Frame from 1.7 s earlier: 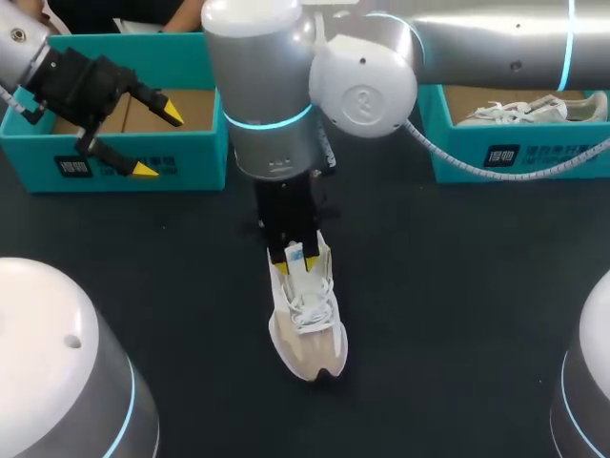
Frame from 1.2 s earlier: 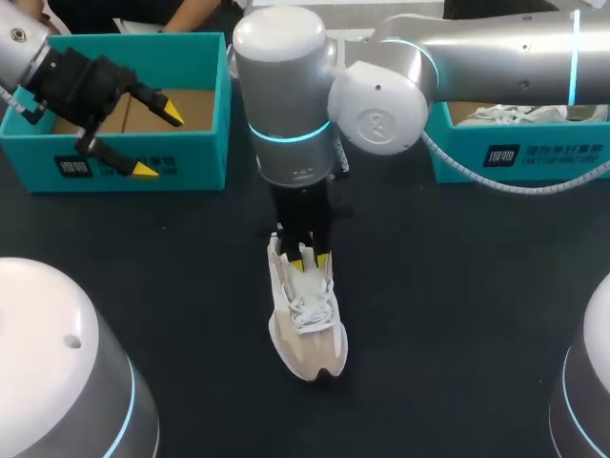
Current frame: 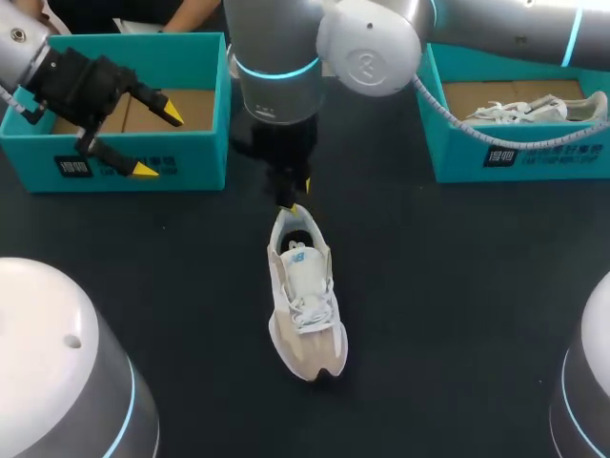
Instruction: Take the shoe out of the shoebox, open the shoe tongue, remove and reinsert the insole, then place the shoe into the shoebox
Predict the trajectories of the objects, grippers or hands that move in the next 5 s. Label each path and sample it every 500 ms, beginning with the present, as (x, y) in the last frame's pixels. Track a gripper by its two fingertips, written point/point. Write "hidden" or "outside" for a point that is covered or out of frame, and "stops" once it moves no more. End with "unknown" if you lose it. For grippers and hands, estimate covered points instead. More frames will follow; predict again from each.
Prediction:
beige and white sneaker: (307, 298) (310, 297) (314, 297) (315, 287) (316, 251) (329, 221) (350, 205) (430, 158) (488, 130) (517, 111) (547, 86)
robot's right gripper: (291, 214)/(301, 197) (293, 231)/(293, 206) (299, 231)/(297, 216) (292, 221)/(292, 216) (302, 171)/(302, 166) (303, 150)/(303, 144) (329, 132)/(329, 127) (410, 84)/(410, 79) (472, 59)/(471, 55) (489, 52)/(489, 47) (548, 19)/(548, 14)

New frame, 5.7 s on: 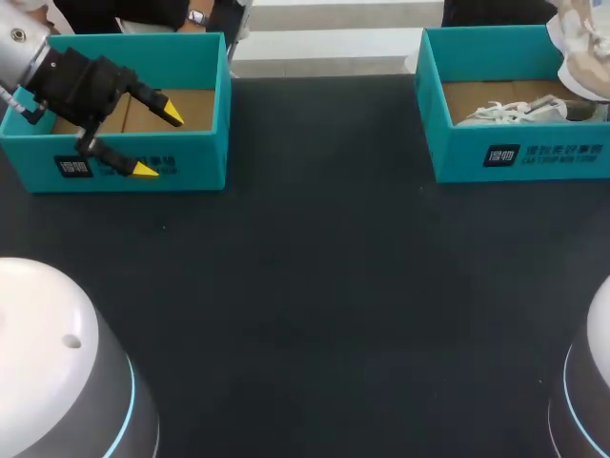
beige and white sneaker: (588, 50) (581, 40) (570, 38) (550, 29) (535, 14) (530, 18) (527, 40) (524, 56) (521, 67) (517, 73) (514, 77)
robot's right gripper: outside outside outside outside outside outside (603, 20)/(608, 19) (598, 42)/(603, 41) (592, 52)/(597, 51) (581, 58)/(586, 57) (577, 70)/(582, 69)

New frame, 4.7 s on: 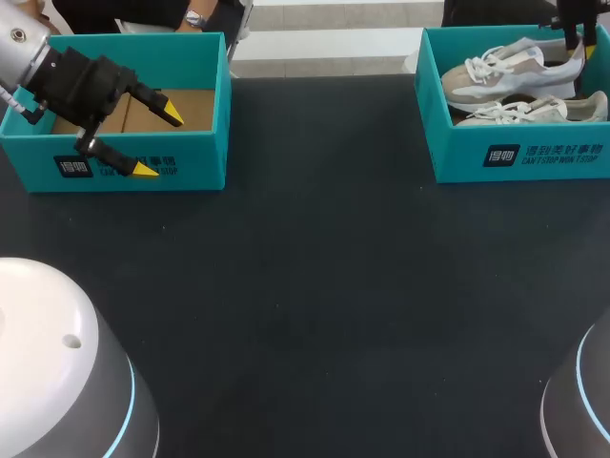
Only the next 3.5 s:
robot's left gripper: (179, 131)/(158, 177) (179, 131)/(158, 177) (179, 131)/(158, 177) (179, 131)/(158, 177) (179, 131)/(158, 177) (179, 131)/(158, 177) (179, 131)/(158, 177) (147, 105)/(146, 145)
robot's right gripper: (579, 62)/(584, 61) (577, 75)/(581, 74) (570, 78)/(582, 76) (562, 70)/(596, 65) (557, 53)/(601, 50) (557, 33)/(608, 35) (558, 37)/outside (538, 59)/(591, 59)

